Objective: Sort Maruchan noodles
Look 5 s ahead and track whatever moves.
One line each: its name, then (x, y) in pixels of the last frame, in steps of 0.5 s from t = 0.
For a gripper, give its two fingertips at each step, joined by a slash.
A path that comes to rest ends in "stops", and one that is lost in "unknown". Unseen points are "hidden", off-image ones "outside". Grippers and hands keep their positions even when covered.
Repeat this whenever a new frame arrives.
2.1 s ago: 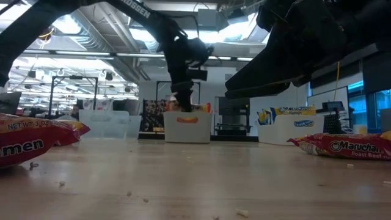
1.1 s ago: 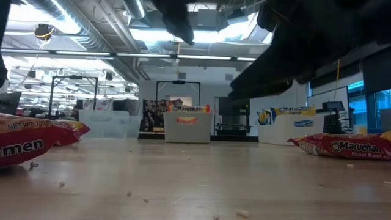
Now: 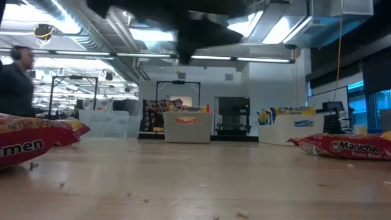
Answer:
orange chicken ramen packet: hidden (390, 109) (390, 122) hidden hidden (257, 145) (255, 147) (249, 146) (238, 144) (215, 132) (213, 97)
robot's left gripper: (244, 37)/(247, 11) (346, 79)/(377, 48) (371, 114)/outside outside (355, 125)/outside (219, 92)/(218, 75) (201, 92)/(206, 75) (202, 132)/(213, 112) (214, 153)/(226, 118) (211, 151)/(223, 111) (214, 138)/(220, 115)
robot's right gripper: outside outside outside outside outside (310, 141)/(283, 144) (346, 48)/(293, 77) (326, 130)/(286, 121) (316, 161)/(282, 139) (297, 159)/(272, 139) (307, 144)/(278, 130)

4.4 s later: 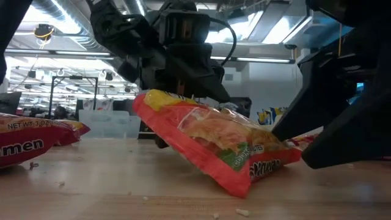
orange chicken ramen packet: (215, 139) (213, 104) (211, 69) (201, 62) (189, 66) (186, 87) (182, 101) (178, 112) (177, 119) (182, 120) (187, 121)
robot's left gripper: (215, 146)/(226, 103) (213, 143)/(220, 118) (218, 78)/(218, 56) (203, 55)/(203, 52) (190, 56)/(191, 55) (188, 83)/(187, 83) (184, 100)/(181, 101) (178, 110)/(174, 111) (189, 121)/(185, 122) (196, 114)/(193, 116) (205, 79)/(205, 77)
robot's right gripper: (303, 161)/(275, 139) (294, 157)/(271, 138) (323, 90)/(291, 89) (252, 130)/(249, 113) (273, 96)/(273, 93) (271, 100)/(275, 107) (270, 99)/(274, 106) (270, 100)/(274, 107) (271, 105)/(274, 110) (271, 102)/(273, 110) (270, 101)/(273, 109)

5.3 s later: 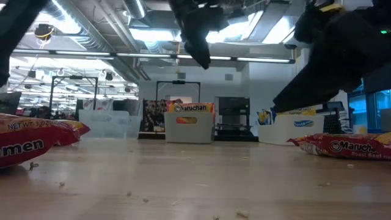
dark red roast beef ramen packet: (347, 147) (347, 147) (347, 147) (347, 147) (313, 146) (306, 146) (299, 146) (293, 147) stops
robot's left gripper: (207, 69)/(208, 64) (212, 60)/(215, 49) (234, 51)/(234, 33) (233, 51)/(235, 35) (234, 60)/(237, 46) (253, 77)/(260, 62) (267, 106)/(278, 92) (267, 119)/(278, 108) (261, 147)/(271, 144) (255, 150)/(263, 154) (258, 145)/(267, 148)
robot's right gripper: (276, 103)/(276, 111) (301, 71)/(295, 81) (354, 100)/(356, 108) (364, 127)/(364, 128) (322, 135)/(322, 136) (308, 105)/(307, 105) (325, 106)/(325, 107) (333, 112)/(340, 126) (316, 128)/(326, 149) (306, 137)/(316, 161) (299, 137)/(308, 161)

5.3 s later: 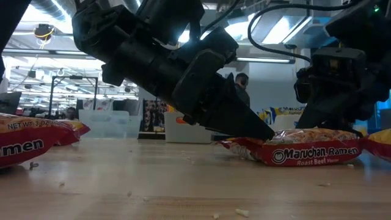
dark red roast beef ramen packet: (293, 147) (293, 139) (280, 124) (268, 110) (253, 78) (253, 78) (248, 65) (241, 52) (230, 35) (226, 29) (208, 32)
robot's left gripper: (259, 144)/(268, 147) (259, 142)/(269, 145) (257, 125)/(267, 124) (234, 60)/(239, 48) (240, 25)/outside (236, 44)/(243, 17) (235, 49)/(243, 20) (229, 63)/(231, 23) (224, 56)/(226, 24) (225, 44)/(225, 26) (217, 48)/(217, 35)
robot's right gripper: (296, 133)/(303, 158) (288, 116)/(293, 144) (281, 115)/(282, 127) (268, 97)/(267, 107) (255, 66)/(252, 76) (254, 66)/(252, 76) (253, 58)/(250, 68) (246, 37)/(242, 49) (233, 18)/(230, 31) (228, 11)/(225, 27) (253, 1)/(243, 30)

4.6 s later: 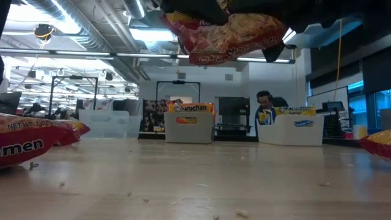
dark red roast beef ramen packet: (226, 28) (203, 33) (172, 51) (139, 73) (125, 98) (126, 115) (126, 122) stops
robot's left gripper: (225, 42)/(225, 26) (211, 49)/(210, 37) (152, 51)/(149, 47) (132, 74)/(132, 75) (121, 109)/(119, 110) (122, 117)/(120, 118) (124, 123)/(122, 126) (128, 115)/(125, 119) (134, 104)/(131, 109) (157, 59)/(159, 60) (186, 38)/(184, 27)
robot's right gripper: (228, 9)/(224, 27) (271, 3)/(259, 32) (293, 47)/(287, 64) (288, 78)/(286, 89) (287, 74)/(285, 87) (286, 70)/(285, 86) (286, 68)/(285, 85) (288, 68)/(286, 86) (287, 66)/(285, 83) (291, 67)/(287, 85) outside/(359, 65)

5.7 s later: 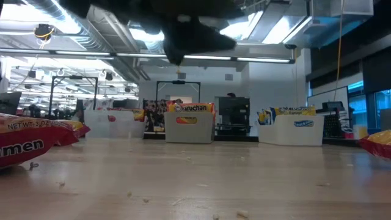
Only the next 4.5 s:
dark red roast beef ramen packet: (390, 145) (374, 149) (363, 152) (359, 152) (357, 152) (357, 152) (360, 148) (360, 139) stops
robot's left gripper: (235, 44)/(238, 15) (247, 66)/(256, 42) (250, 58)/(260, 30) (303, 73)/(332, 38) (343, 97)/outside (336, 105)/(388, 82) (330, 145)/(379, 143) (320, 154)/(365, 158) stops
robot's right gripper: outside outside (336, 56)/(335, 57) (358, 100)/(358, 101) (345, 116)/(334, 127) (344, 134)/(341, 154) (337, 131)/(334, 152) (346, 97)/(341, 140) (364, 76)/(367, 131) (376, 96)/(378, 150)

